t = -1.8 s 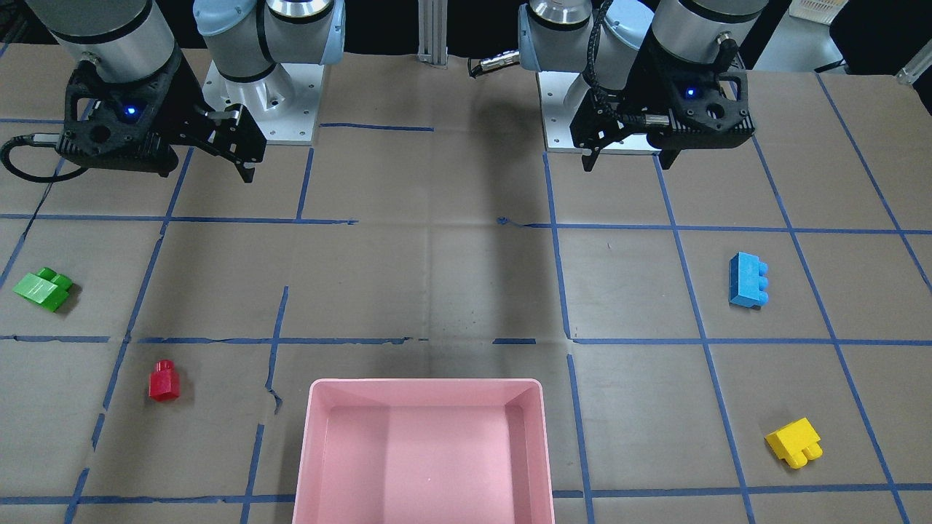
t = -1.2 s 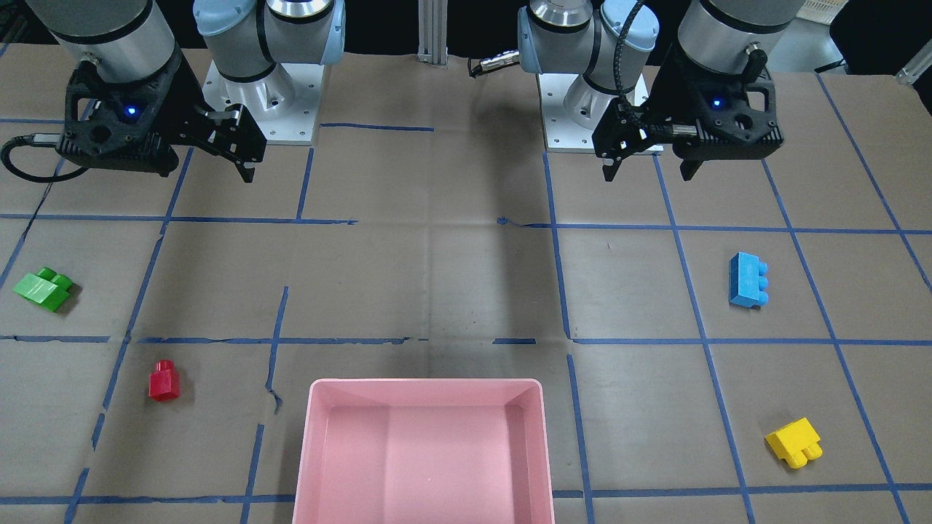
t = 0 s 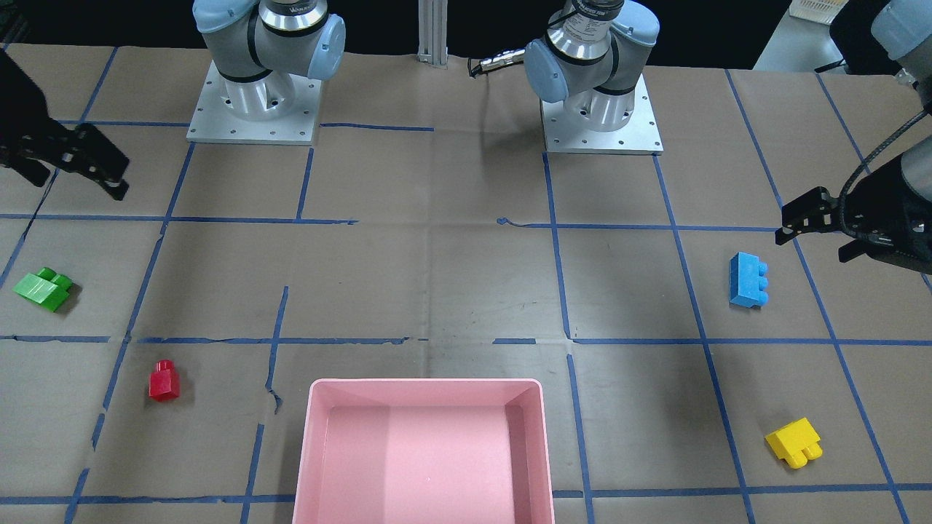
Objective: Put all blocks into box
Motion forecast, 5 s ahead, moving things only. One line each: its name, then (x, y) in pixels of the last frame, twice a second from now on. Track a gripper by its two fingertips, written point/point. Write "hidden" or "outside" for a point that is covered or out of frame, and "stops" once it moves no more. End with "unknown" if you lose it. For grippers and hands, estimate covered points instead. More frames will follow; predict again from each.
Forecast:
blue block: (748, 279) (748, 279) (748, 279) (748, 279) (748, 279) (751, 282) (758, 289) (766, 297) (657, 351) (548, 404) (499, 425)
robot's left gripper: (834, 256)/(776, 240) (797, 269)/(748, 254) (780, 292)/(731, 275) (777, 299)/(730, 279) (778, 291)/(734, 272) (769, 293)/(726, 274) (764, 296)/(730, 281) (776, 308)/(745, 293) (724, 371)/(691, 342) (577, 425)/(554, 385) (488, 444)/(474, 403)
robot's right gripper: (121, 197)/(48, 183) outside outside (29, 302)/outside (41, 298)/outside (47, 298)/(7, 274) (55, 298)/(15, 274) (66, 297)/(29, 276) (59, 297)/(31, 280) (10, 305)/outside outside

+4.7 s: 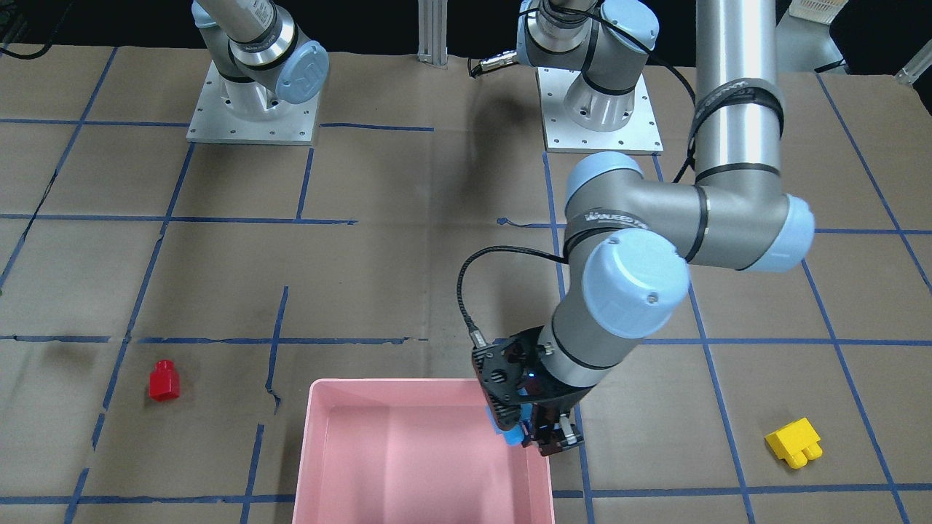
blue block: (511, 422) (493, 426) (475, 431) stops
green block: hidden hidden (109, 326) (181, 359) (289, 409) (398, 458) stops
yellow block: (794, 442) (794, 442) (794, 442) (794, 442) (794, 442) (794, 442) (790, 436) (786, 430) (744, 425) (666, 422) hidden
robot's left gripper: (532, 437)/(513, 396) (486, 447)/(470, 399) (573, 463)/(538, 401) (764, 447)/(708, 397) (828, 464)/(770, 419) (827, 467)/(774, 424) (805, 459)/(760, 420) (798, 453)/(766, 426) (773, 441)/(740, 412) (639, 435)/(602, 409) (541, 441)/(501, 424)
robot's right gripper: outside outside (108, 319)/(51, 315) (217, 340)/(163, 335) (364, 407)/(313, 404) (422, 447)/(373, 447) (423, 442)/(357, 441) (321, 401)/(246, 392) (195, 353)/(115, 348) (154, 353)/(80, 355) (180, 360)/(115, 378)

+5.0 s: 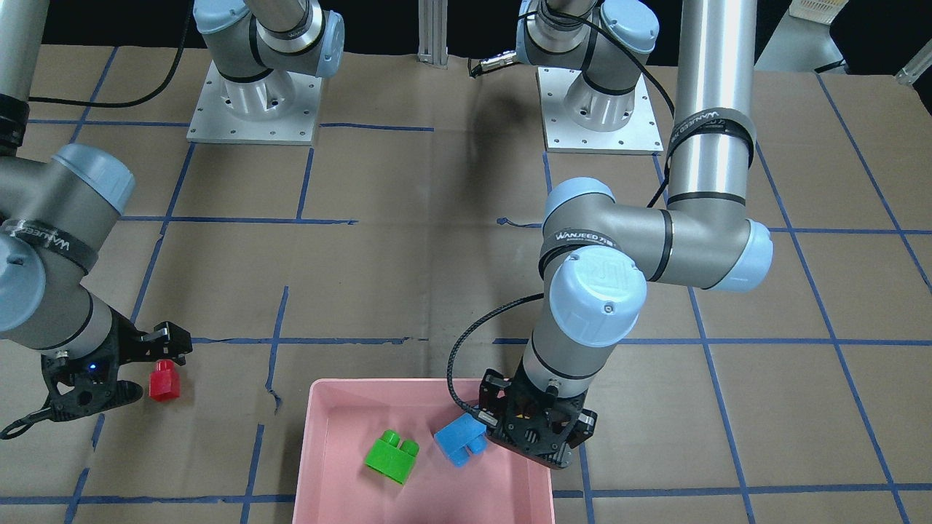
red block: (165, 380) (165, 380) (165, 380) (158, 386) (138, 403) (227, 415) (315, 426) (369, 435) (353, 438) (338, 441) (333, 441)
robot's left gripper: (541, 441)/(501, 424) (507, 445)/(454, 425) (548, 399)/(484, 378) (615, 297)/(547, 281) (651, 212)/(581, 201) (667, 200)/(594, 194) (668, 185)/(595, 182) (664, 177)/(591, 174) stops
robot's right gripper: (180, 360)/(115, 378) (191, 369)/(132, 389) (192, 371)/(136, 389) (181, 379)/(146, 388) (155, 399)/(131, 403) (159, 413)/(133, 412) (315, 407)/(290, 401) (396, 441)/(373, 437) (400, 451)/(369, 447) (395, 443)/(329, 435) (378, 439)/(312, 429)

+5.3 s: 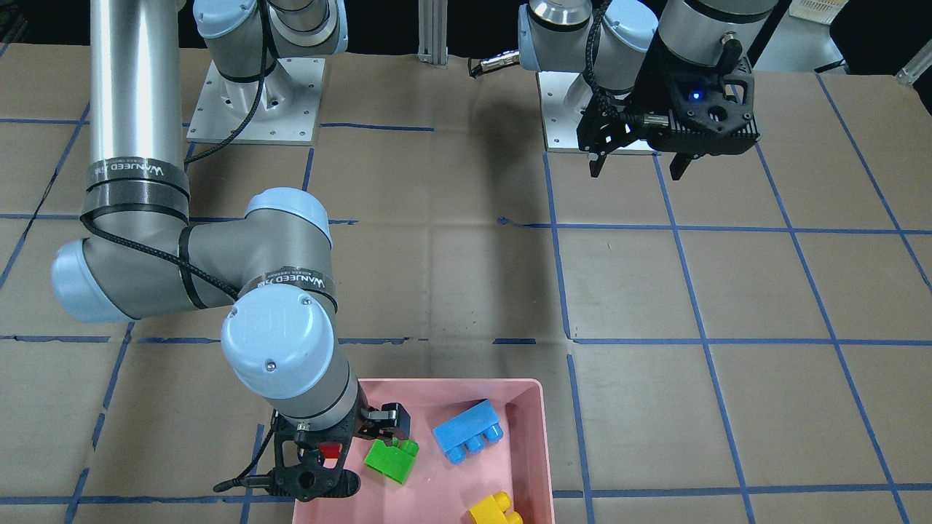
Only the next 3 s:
red block: (331, 441) (331, 449) (332, 457) stops
robot's right gripper: (386, 437)/(321, 435) (392, 445)/(327, 452) (393, 450)/(335, 446) (393, 446)/(330, 440) (339, 399)/(271, 388) (270, 290)/(198, 280) (256, 209)/(183, 198)

